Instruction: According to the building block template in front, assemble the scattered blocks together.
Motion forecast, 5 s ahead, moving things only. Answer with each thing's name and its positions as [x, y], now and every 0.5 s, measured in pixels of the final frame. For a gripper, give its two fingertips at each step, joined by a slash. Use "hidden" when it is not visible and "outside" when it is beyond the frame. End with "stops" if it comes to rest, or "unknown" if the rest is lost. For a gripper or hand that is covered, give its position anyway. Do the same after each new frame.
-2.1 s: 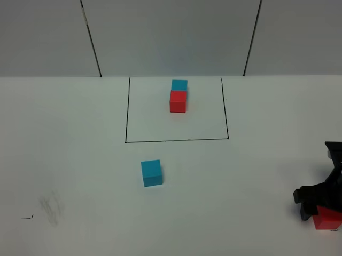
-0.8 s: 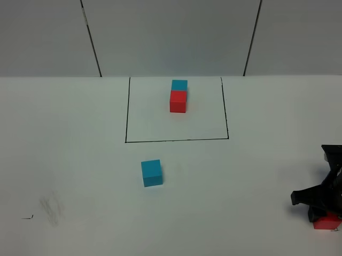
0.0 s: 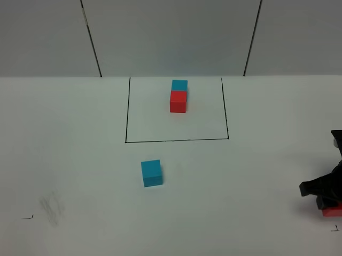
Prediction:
red cube: [335, 204] [303, 184] [271, 163] [251, 166] [233, 164] [213, 167] [203, 167] [195, 167] [180, 165] [172, 163] [173, 164]
black robot gripper: [321, 207]/[341, 205] [292, 190]/[310, 181] [264, 173]/[278, 157] [246, 177]/[256, 158] [230, 175]/[236, 156] [213, 181]/[215, 159] [202, 180]/[204, 159] [194, 180]/[196, 158] [180, 178]/[181, 157] [171, 175]/[172, 154] [173, 177]/[173, 156]

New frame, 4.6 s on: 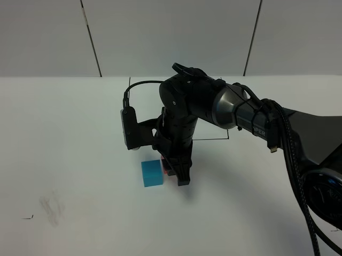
red cube: [172, 162] [173, 165] [173, 168] [171, 168] [170, 170] [171, 172] stops
black robot gripper: [172, 174]/[172, 154] [173, 177]/[173, 157] [174, 180]/[172, 159] [172, 180]/[169, 160] [171, 181]/[168, 161] [172, 184]/[169, 163] [172, 187]/[169, 164] [171, 189]/[168, 163] [172, 188]/[168, 160] [174, 182]/[170, 155] [174, 175]/[171, 148]

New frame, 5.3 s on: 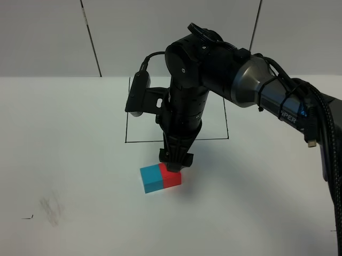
black robot gripper: [173, 170]/[172, 143] [181, 147]/[182, 123] [244, 72]/[255, 53] outside outside outside outside outside outside outside outside

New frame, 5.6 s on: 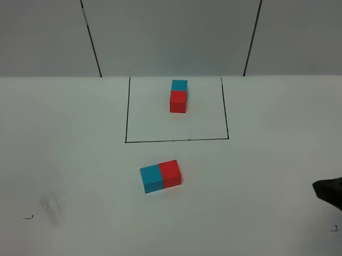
black robot gripper: [316, 191]/[341, 184] [268, 180]/[287, 163] [221, 161]/[231, 140] [197, 173]/[200, 147] [179, 176]/[175, 148] [169, 168]/[164, 143] [162, 174]/[157, 147] [157, 183]/[153, 155] [155, 188]/[152, 159] [164, 185]/[158, 158] [166, 186]/[161, 158]

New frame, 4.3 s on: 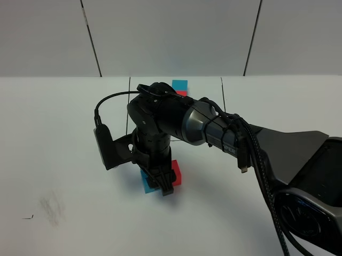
black robot gripper: [157, 189]/[152, 161] [167, 185]/[161, 158] [166, 190]/[160, 161] [167, 194]/[160, 165] [165, 194]/[160, 166] [164, 192]/[160, 167] [163, 191]/[160, 169] [163, 190]/[159, 169] [162, 191]/[158, 169] [160, 192]/[156, 170] [158, 187]/[157, 165]

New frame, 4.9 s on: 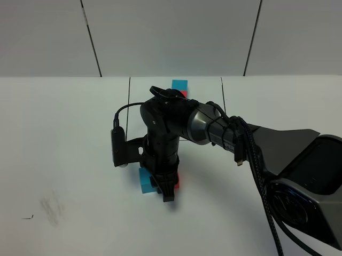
red cube: [168, 177] [161, 160] [156, 147] [157, 148] [158, 149] [163, 145] [167, 143] [180, 149] [187, 156] [181, 163] [179, 171]
blue cube: [150, 179] [141, 159] [135, 143] hidden hidden hidden hidden hidden hidden hidden hidden
black robot gripper: [160, 192]/[158, 170] [151, 172]/[152, 151] [143, 156]/[150, 136] [143, 154]/[156, 136] [144, 152]/[163, 136] [150, 147]/[172, 135] [154, 144]/[177, 135] [166, 150]/[191, 141] [172, 156]/[198, 148] [167, 163]/[192, 156] [165, 170]/[190, 164]

